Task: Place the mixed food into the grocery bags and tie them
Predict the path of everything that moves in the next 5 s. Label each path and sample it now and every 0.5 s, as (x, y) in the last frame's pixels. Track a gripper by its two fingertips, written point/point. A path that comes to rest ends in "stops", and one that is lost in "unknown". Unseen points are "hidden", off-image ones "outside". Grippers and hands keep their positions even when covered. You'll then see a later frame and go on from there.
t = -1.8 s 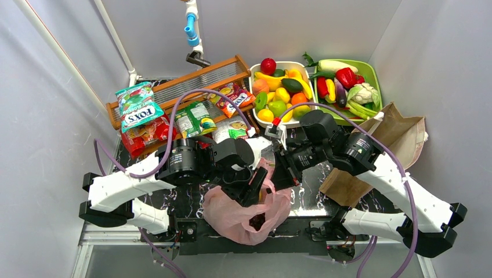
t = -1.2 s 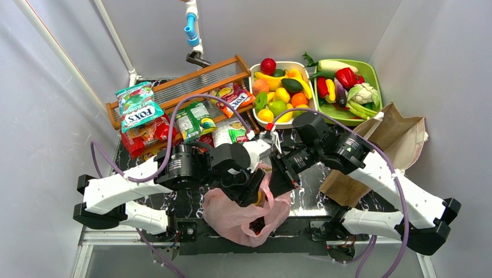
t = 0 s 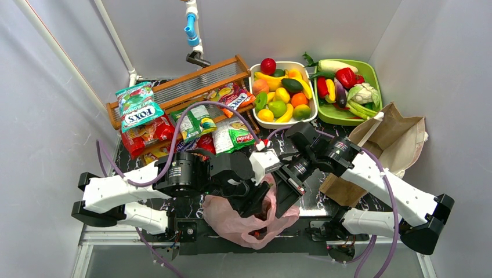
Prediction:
robot's left gripper: (259, 201)/(265, 211) (266, 200)/(273, 213) (256, 188)/(264, 205) (261, 192)/(266, 210) (265, 189)/(266, 208) (268, 193)/(268, 200) (268, 189)/(269, 204) (270, 187)/(271, 202) (272, 198)/(272, 198) (268, 205)/(268, 205) (268, 207)/(268, 207)
robot's right gripper: (275, 215)/(275, 215) (274, 215)/(274, 215) (275, 216)/(275, 216) (271, 214)/(271, 214) (270, 213)/(270, 213) (270, 213)/(270, 213) (270, 212)/(270, 212) (268, 212)/(268, 212) (268, 211)/(268, 211) (267, 207)/(267, 209) (270, 203)/(271, 201)

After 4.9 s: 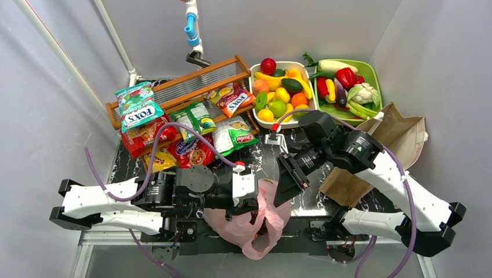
pink plastic bag: (248, 217) (248, 217) (248, 216) (248, 215) (248, 214) (247, 212) (246, 211) (246, 209) (245, 206) (245, 204) (245, 202)
robot's left gripper: (268, 208)/(268, 208) (270, 204)/(270, 204) (269, 198)/(269, 198) (268, 195)/(268, 195) (267, 191)/(267, 191) (269, 183)/(269, 183) (266, 178)/(266, 178) (262, 175)/(262, 175) (258, 171)/(258, 171) (257, 167)/(257, 167) (255, 158)/(255, 158)
robot's right gripper: (273, 204)/(273, 202) (273, 211)/(274, 211) (271, 213)/(271, 213) (262, 207)/(262, 207) (262, 209)/(261, 207) (260, 206)/(259, 202) (250, 195)/(250, 191) (248, 194)/(248, 189) (246, 198)/(245, 192) (243, 196)/(242, 189) (235, 188)/(235, 182)

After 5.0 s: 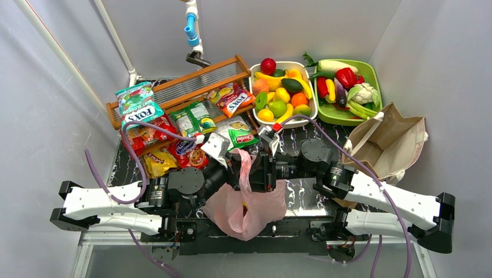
robot's left gripper: (254, 157)/(254, 157) (253, 168)/(253, 168) (254, 184)/(254, 184) (248, 187)/(248, 187) (245, 187)/(245, 187) (223, 178)/(223, 178) (217, 186)/(217, 186) (202, 192)/(202, 192) (226, 183)/(240, 197) (252, 190)/(263, 205) (250, 187)/(257, 196)
robot's right gripper: (234, 185)/(234, 183) (243, 183)/(243, 183) (253, 185)/(253, 185) (255, 180)/(255, 180) (259, 175)/(259, 175) (272, 162)/(272, 162) (275, 173)/(275, 173) (294, 185)/(294, 185) (287, 182)/(287, 182) (282, 174)/(282, 174) (281, 175)/(281, 175)

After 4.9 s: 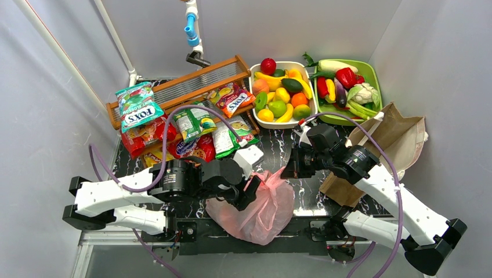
pink plastic bag: (251, 207) (251, 207) (251, 207) (251, 207) (251, 207) (251, 207) (252, 195) (256, 177) (261, 177) stops
robot's left gripper: (248, 185)/(258, 197) (253, 191)/(258, 198) (246, 193)/(254, 201) (252, 196)/(259, 203) (253, 195)/(257, 199) (252, 192)/(252, 192) (231, 182)/(231, 182) (235, 176)/(235, 176) (241, 191)/(241, 191) (228, 190)/(234, 194) (232, 177)/(247, 188)
robot's right gripper: (281, 174)/(281, 174) (281, 175)/(281, 175) (281, 175)/(281, 175) (281, 175)/(281, 175) (281, 175)/(281, 175) (280, 175)/(280, 175) (283, 158)/(283, 158) (287, 144)/(287, 144) (294, 165)/(294, 165) (297, 157)/(297, 157) (295, 150)/(308, 156)

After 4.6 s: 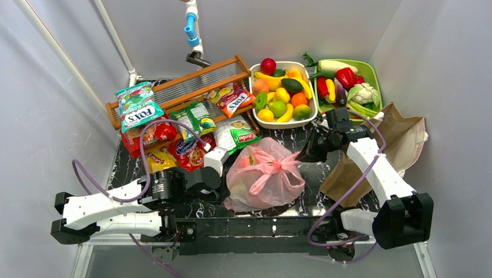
brown paper bag: (375, 155) (375, 155) (375, 155) (375, 155) (375, 155) (375, 155) (363, 157) (337, 163) (323, 165) stops
robot's left gripper: (231, 192)/(232, 193) (232, 178)/(246, 188) (227, 166)/(250, 180) (214, 150)/(240, 159) (220, 157)/(245, 164) (219, 163)/(243, 169) (220, 162)/(243, 168) (223, 160)/(247, 166) (219, 160)/(243, 166) (215, 157)/(240, 163) (213, 157)/(238, 162)
robot's right gripper: (296, 159)/(296, 159) (294, 152)/(306, 157) (299, 141)/(315, 146) (314, 128)/(334, 135) (334, 124)/(358, 134) (341, 133)/(342, 133) (334, 141)/(334, 141) (307, 163)/(307, 163) (298, 165)/(300, 165) (300, 153)/(319, 152) (317, 147)/(343, 149)

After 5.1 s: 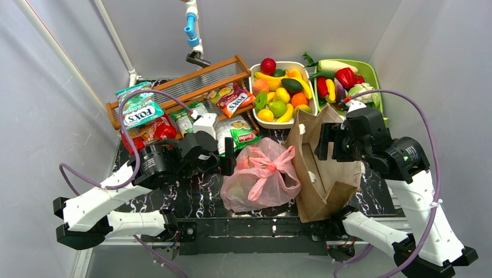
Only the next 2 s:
robot's right gripper: (316, 149)/(340, 150) (331, 138)/(359, 145) (341, 148)/(368, 157) (343, 143)/(353, 147) (332, 146)/(332, 146)

